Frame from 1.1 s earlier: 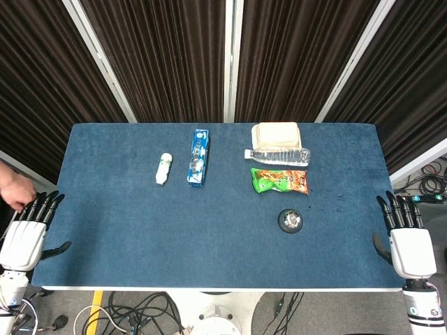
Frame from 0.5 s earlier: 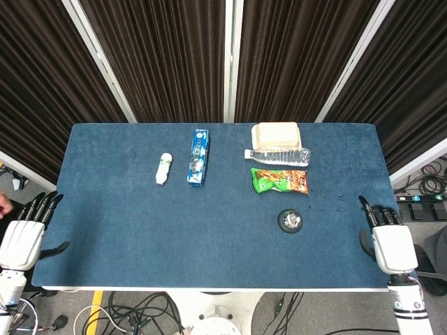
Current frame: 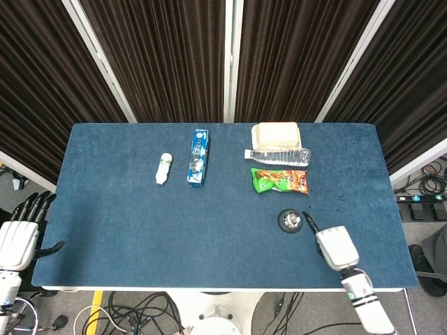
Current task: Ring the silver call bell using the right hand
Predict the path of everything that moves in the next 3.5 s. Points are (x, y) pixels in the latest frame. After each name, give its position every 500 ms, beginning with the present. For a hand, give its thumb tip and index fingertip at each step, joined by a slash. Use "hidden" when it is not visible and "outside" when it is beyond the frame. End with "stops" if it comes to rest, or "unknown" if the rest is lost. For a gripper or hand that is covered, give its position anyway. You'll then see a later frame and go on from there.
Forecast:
right robot hand: (320, 238)/(303, 212) (312, 239)/(295, 213) (309, 238)/(294, 215) (310, 237)/(295, 213) (309, 240)/(294, 216) (309, 240)/(295, 216) (322, 234)/(308, 205) (369, 236)/(360, 202)

